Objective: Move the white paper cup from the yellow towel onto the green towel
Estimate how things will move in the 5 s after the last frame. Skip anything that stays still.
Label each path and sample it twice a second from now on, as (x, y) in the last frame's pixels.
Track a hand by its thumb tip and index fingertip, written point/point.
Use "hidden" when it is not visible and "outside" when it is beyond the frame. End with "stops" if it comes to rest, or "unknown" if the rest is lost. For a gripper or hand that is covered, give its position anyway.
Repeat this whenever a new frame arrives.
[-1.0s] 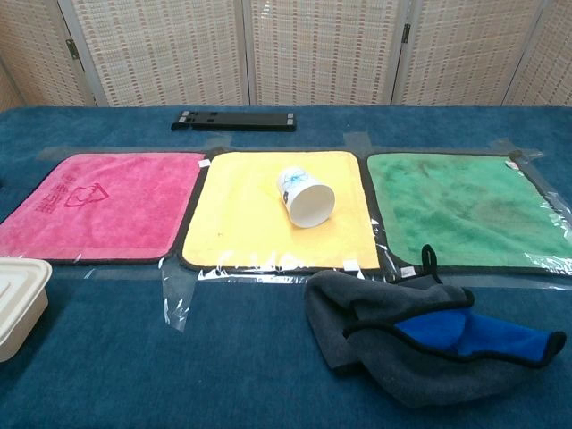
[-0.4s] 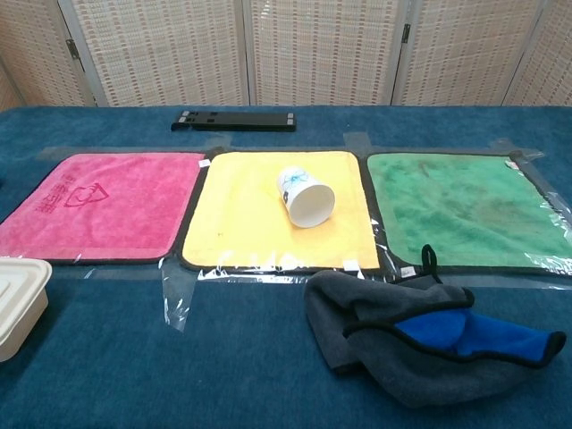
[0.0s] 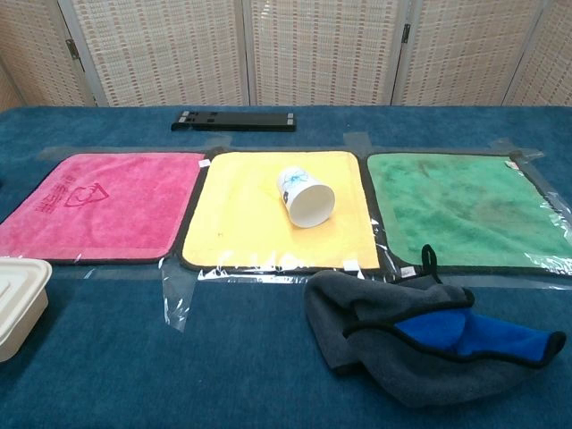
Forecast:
white paper cup: (306, 197) (306, 197) (306, 197) (306, 197) (306, 197) (306, 197) (307, 197) (316, 196) (343, 189) (349, 181) (348, 185)
five-fingered robot hand: outside (496, 189)/(424, 128) (379, 190)/(320, 152) (299, 189)/(266, 178) (283, 190)/(260, 183) (277, 207)/(259, 203) (296, 213)/(271, 204) (327, 221)/(293, 206) (366, 209)/(329, 194) (397, 175)/(357, 157) (351, 187)/(317, 170)

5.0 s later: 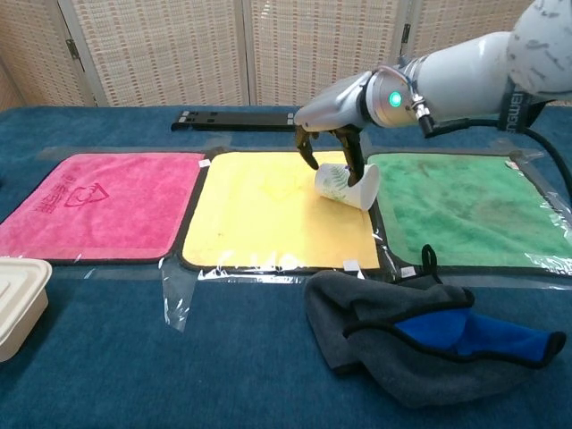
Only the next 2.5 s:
white paper cup: (348, 185) (347, 191) (399, 188) (435, 191) stops
five-fingered robot hand: (350, 185)/(316, 168) (364, 211)/(328, 197) (433, 202)/(391, 187) (495, 194)/(448, 175) (529, 165)/(478, 141) outside

